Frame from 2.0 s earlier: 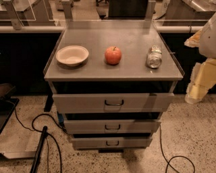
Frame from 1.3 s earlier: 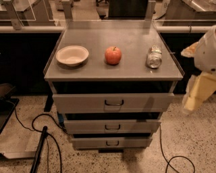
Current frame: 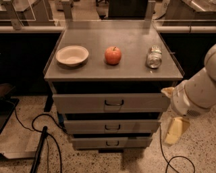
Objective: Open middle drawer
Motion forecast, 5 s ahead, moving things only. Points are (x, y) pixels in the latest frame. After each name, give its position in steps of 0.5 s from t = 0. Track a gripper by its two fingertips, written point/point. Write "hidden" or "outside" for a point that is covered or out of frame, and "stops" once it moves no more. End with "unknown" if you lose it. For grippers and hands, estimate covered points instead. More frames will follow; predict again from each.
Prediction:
robot gripper: (161, 91)/(167, 144) (158, 104)/(162, 153) (157, 109)/(159, 155) (155, 113)/(155, 154) (155, 116)/(152, 153) (152, 120)/(148, 156) (150, 122)/(145, 156) (148, 122)/(144, 154) (147, 121)/(142, 153) (145, 120)/(140, 152) (142, 120)/(139, 150)

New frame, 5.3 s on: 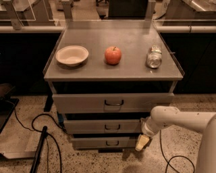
gray drawer with black handle: (112, 126) (112, 126) (112, 126) (112, 126) (112, 129) (112, 131) (112, 132) (113, 134) (113, 134) (113, 137) (113, 139)
robot gripper: (141, 119)/(138, 150) (140, 119)/(138, 150) (140, 119)/(138, 150) (140, 119)/(138, 150) (141, 122)/(139, 151) (141, 125)/(139, 148) (140, 127)/(139, 139) (140, 130)/(139, 141) (140, 130)/(139, 141) (141, 136)/(141, 146) (142, 139)/(142, 149)

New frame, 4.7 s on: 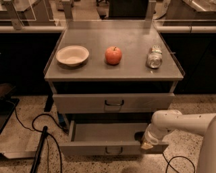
gray drawer with black handle: (113, 138) (113, 139) (113, 141) (114, 142) (113, 144) (113, 145) (113, 147) (113, 148) (114, 149) stops
robot gripper: (141, 138)/(142, 147) (142, 140)/(143, 150) (143, 144)/(144, 154) (145, 146)/(145, 157) (145, 148)/(145, 159) (146, 150)/(146, 162) (147, 154)/(148, 166) (148, 155)/(149, 168) (149, 157)/(150, 170) (150, 159)/(151, 171) (150, 159)/(151, 171)

